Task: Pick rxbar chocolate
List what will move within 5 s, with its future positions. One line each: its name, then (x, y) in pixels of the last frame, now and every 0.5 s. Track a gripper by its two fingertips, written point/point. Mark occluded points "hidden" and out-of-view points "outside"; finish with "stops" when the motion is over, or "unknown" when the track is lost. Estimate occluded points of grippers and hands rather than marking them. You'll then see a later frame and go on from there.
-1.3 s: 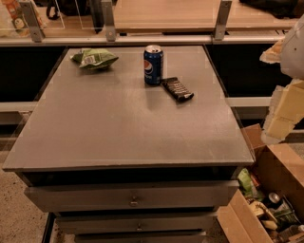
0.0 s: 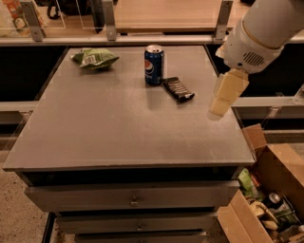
black chocolate RXBAR: (178, 89) (178, 89) (178, 89) (178, 89) (178, 89) (178, 89) (178, 89) (178, 89) (177, 90) (181, 85) (184, 80)
robot gripper: (213, 117)/(217, 54) (201, 112)/(210, 59) (189, 107)/(204, 64) (180, 104)/(199, 69) (177, 104)/(196, 73) (173, 104)/(194, 77) (172, 105)/(192, 83) (173, 102)/(188, 85) (176, 98)/(184, 89) (181, 93)/(188, 85) (186, 89)/(191, 80)

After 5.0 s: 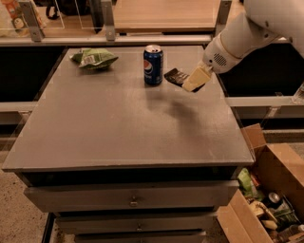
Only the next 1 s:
black chocolate RXBAR: (184, 80) (185, 75) (185, 70)
robot gripper: (186, 89)/(191, 80) (189, 84)/(194, 75) (192, 80)/(197, 69)

